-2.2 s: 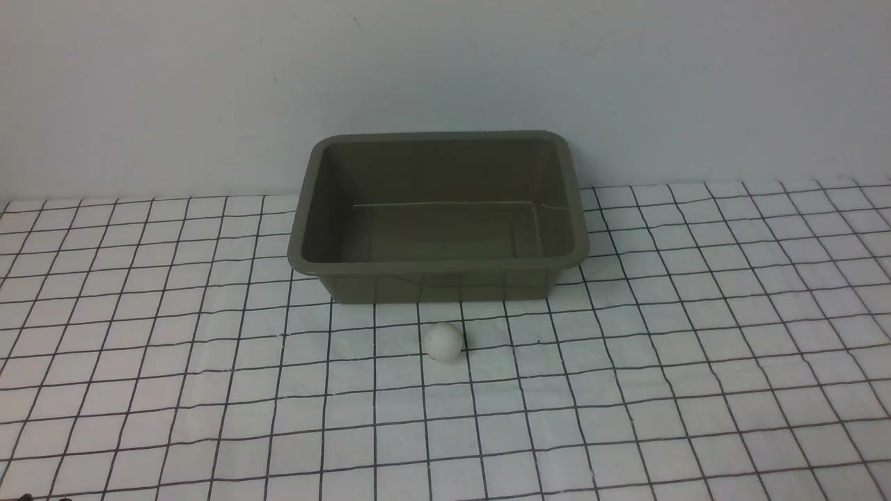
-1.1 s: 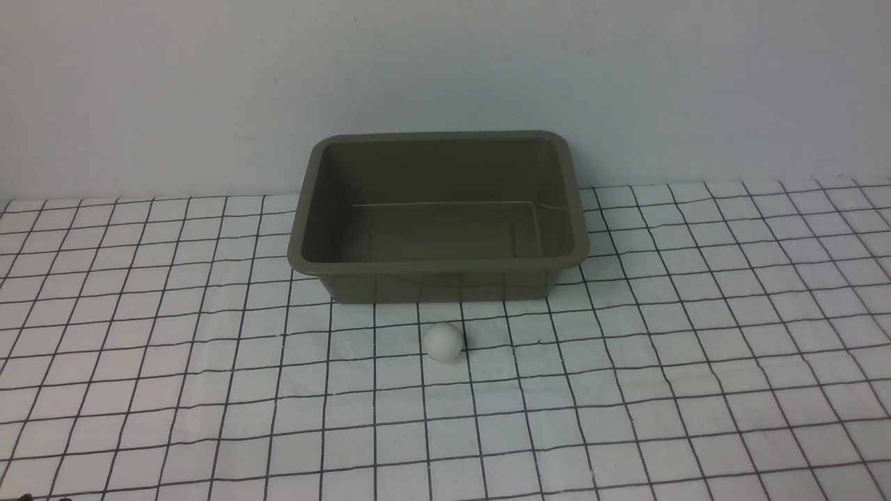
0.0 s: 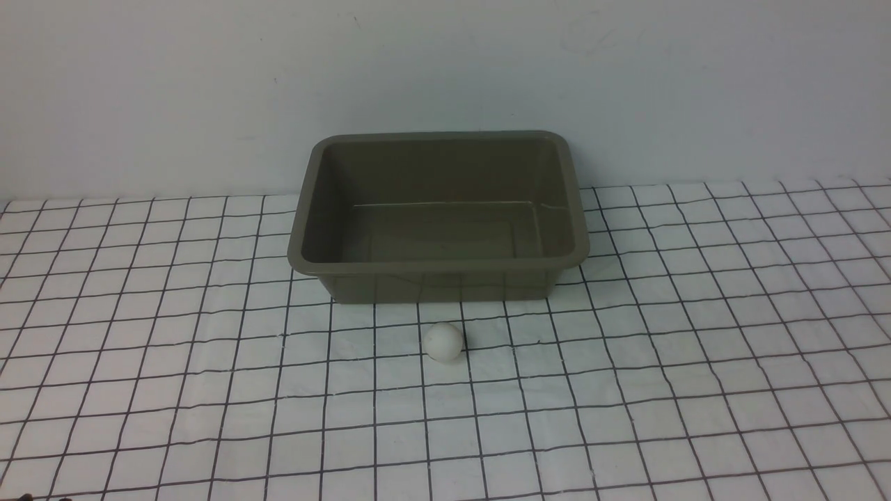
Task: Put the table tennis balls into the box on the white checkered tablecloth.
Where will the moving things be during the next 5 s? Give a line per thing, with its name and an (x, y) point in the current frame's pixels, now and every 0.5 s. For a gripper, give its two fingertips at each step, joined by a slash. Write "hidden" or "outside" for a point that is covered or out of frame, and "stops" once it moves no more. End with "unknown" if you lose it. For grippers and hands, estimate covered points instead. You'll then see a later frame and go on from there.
robot's right gripper: outside outside (833, 307)/(873, 283) (747, 318)/(783, 301) (689, 246)/(717, 212) (495, 298)/(524, 267) (414, 337)/(456, 317) (407, 325)/(451, 311) (415, 338)/(459, 323) (407, 335)/(449, 321) (406, 348)/(435, 337)

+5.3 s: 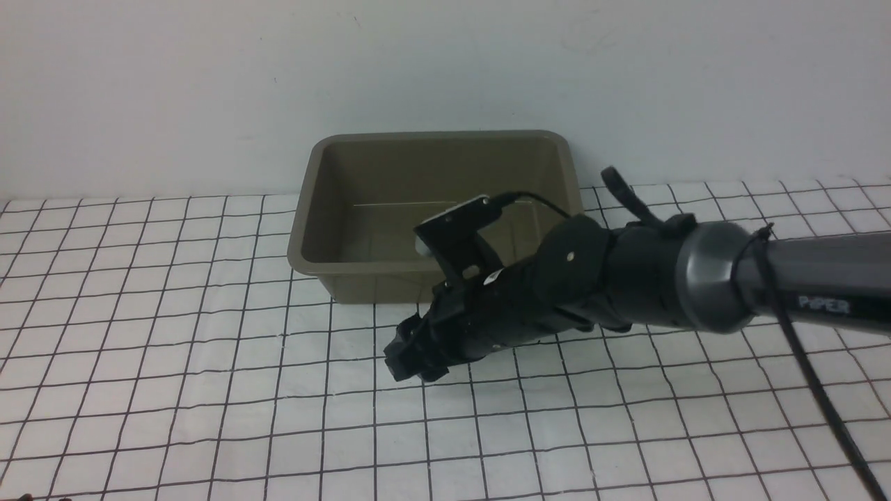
white table tennis ball: hidden hidden (490, 212) (462, 239) (435, 249) hidden (402, 273) hidden (388, 277) stops
robot's right gripper: (396, 360)/(423, 344) (440, 185)/(470, 172) (463, 185)/(503, 164) outside outside outside outside outside outside outside outside

